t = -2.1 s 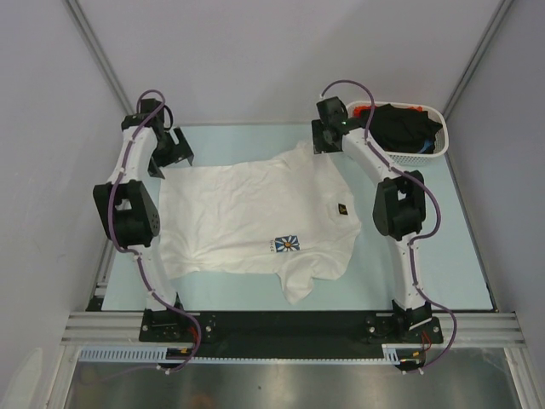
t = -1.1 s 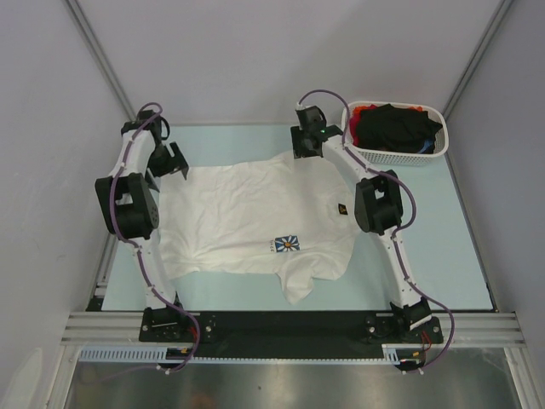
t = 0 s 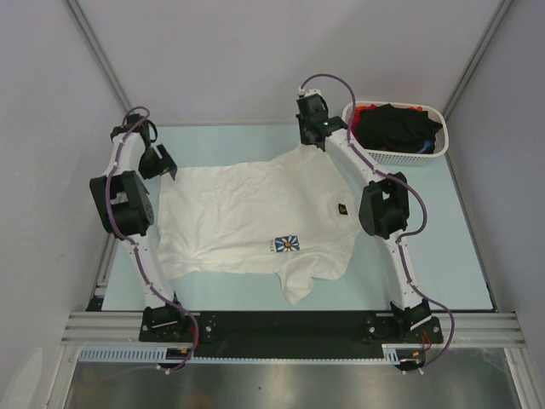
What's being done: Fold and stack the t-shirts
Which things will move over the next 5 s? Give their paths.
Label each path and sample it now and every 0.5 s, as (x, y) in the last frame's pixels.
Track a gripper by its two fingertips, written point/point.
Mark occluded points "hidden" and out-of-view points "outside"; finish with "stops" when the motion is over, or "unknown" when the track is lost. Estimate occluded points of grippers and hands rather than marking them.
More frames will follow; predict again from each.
white basket of clothes: (396, 133) (396, 133) (401, 131) (407, 130) stops
robot's left gripper: (149, 193)/(172, 180) (154, 192)/(176, 179) (151, 194)/(173, 181) (151, 197)/(174, 185) (150, 199)/(173, 187) (149, 199)/(172, 187) (155, 180)/(175, 165) (168, 173)/(168, 173) (157, 163)/(157, 163) (162, 188)/(162, 188) (160, 201)/(160, 201)
robot's right gripper: (309, 139)/(311, 138) (306, 139)/(320, 136) (324, 156)/(338, 157) (333, 139)/(345, 144) (320, 138)/(332, 142) (321, 145)/(321, 145) (321, 147)/(321, 147) (321, 145)/(321, 145) (322, 130)/(322, 130) (328, 127)/(328, 127) (342, 166)/(342, 166)

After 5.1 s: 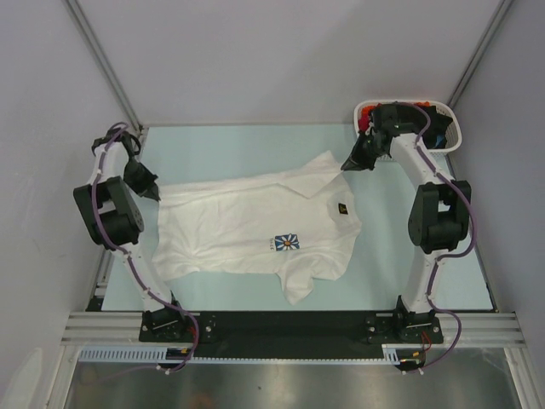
robot's left gripper: (158, 200)/(158, 200) (154, 205)/(154, 205) (156, 211)/(156, 211) (147, 226)/(167, 210) (139, 193)/(161, 174) (178, 187)/(199, 173) (161, 186)/(183, 172) (163, 198)/(183, 185) (173, 195)/(173, 195) (173, 186)/(173, 186) (175, 187)/(175, 187)
robot's right gripper: (344, 169)/(344, 169) (352, 177)/(352, 177) (347, 199)/(347, 199) (344, 209)/(345, 210) (340, 206)/(353, 210) (331, 178)/(344, 181) (328, 175)/(340, 177) (323, 170)/(334, 172) (328, 168)/(328, 168) (331, 162)/(332, 163) (334, 159)/(343, 160)

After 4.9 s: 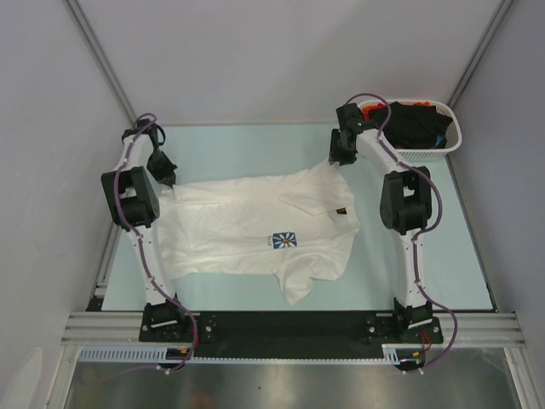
white t-shirt with daisy print: (260, 226) (260, 226) (260, 226) (260, 225) (258, 222) (256, 212) stops
robot's left gripper: (175, 187)/(175, 187) (175, 187)/(175, 187) (175, 187)/(175, 187) (175, 187)/(175, 187) (179, 173)/(179, 173) (182, 155)/(182, 155) (174, 174)/(191, 157) (172, 184)/(192, 169) (171, 186)/(191, 171) stops
robot's right gripper: (333, 163)/(341, 164) (325, 149)/(340, 152) (320, 161)/(334, 165) (325, 162)/(325, 162) (327, 157)/(327, 157) (326, 136)/(326, 136) (327, 159)/(338, 161) (336, 149)/(346, 154) (320, 174)/(324, 183) (311, 169)/(315, 177) (312, 179)/(317, 188)

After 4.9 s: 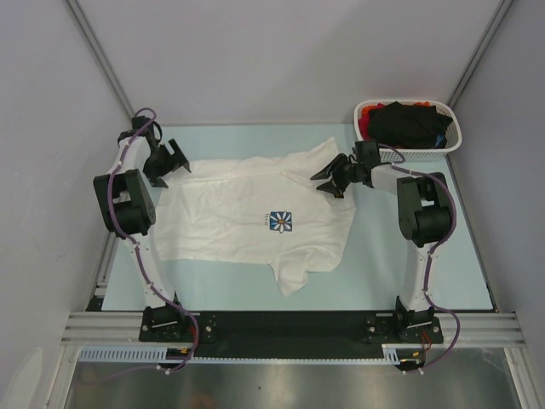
robot's left gripper: (168, 186)/(189, 172) (168, 187)/(189, 173) (172, 181)/(182, 174) (177, 179)/(177, 179) (174, 179)/(174, 179) (161, 182)/(183, 167) (165, 225)/(188, 209) (156, 246)/(181, 229) (150, 261)/(174, 243) (147, 257)/(172, 240) (149, 255)/(173, 237)
robot's right gripper: (312, 179)/(317, 187) (306, 174)/(310, 182) (307, 177)/(307, 177) (311, 181)/(311, 181) (312, 202)/(312, 202) (308, 202)/(331, 214) (324, 218)/(348, 230) (323, 263)/(346, 274) (299, 281)/(322, 288) (289, 270)/(313, 274) (293, 265)/(317, 266)

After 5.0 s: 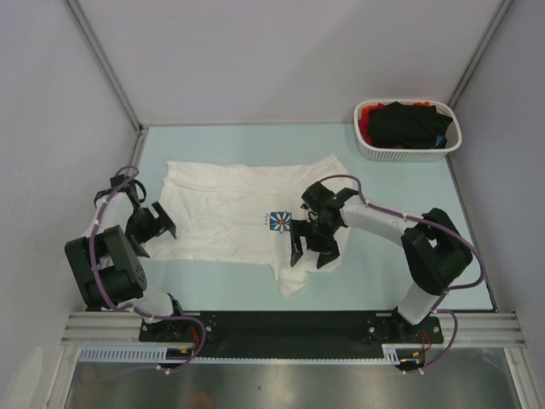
robot's left gripper: (149, 255)/(174, 238) (153, 250)/(177, 232) (145, 244)/(168, 227) (148, 256)/(172, 239) (149, 256)/(172, 240) (163, 247)/(165, 245) (147, 258)/(171, 242) (144, 262)/(169, 245) (136, 268)/(158, 249) (149, 265)/(155, 259) (154, 263)/(154, 263)
robot's right gripper: (292, 265)/(316, 267) (305, 264)/(331, 266) (298, 269)/(321, 270) (297, 278)/(320, 280) (297, 291)/(318, 295) (284, 287)/(288, 288) (296, 282)/(296, 282) (307, 277)/(307, 277) (310, 274)/(310, 274) (311, 267)/(311, 267) (308, 263)/(308, 263)

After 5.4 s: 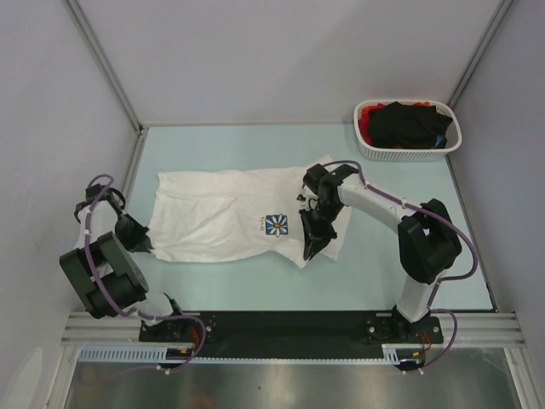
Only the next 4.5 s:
white t-shirt with daisy print: (253, 213) (254, 205) (254, 204) stops
robot's left gripper: (151, 250)/(151, 250) (158, 228)/(158, 228) (161, 210)/(164, 206) (157, 216)/(169, 200) (153, 209)/(169, 188) (158, 207)/(174, 186) (170, 203)/(188, 184) (176, 207)/(195, 188) stops
robot's right gripper: (307, 258)/(307, 258) (308, 237)/(308, 237) (304, 215)/(304, 215) (303, 212)/(303, 212) (304, 207)/(304, 207) (300, 193)/(325, 192) (305, 185)/(332, 181) (302, 213)/(324, 208) (295, 222)/(314, 218) (300, 212)/(300, 212)

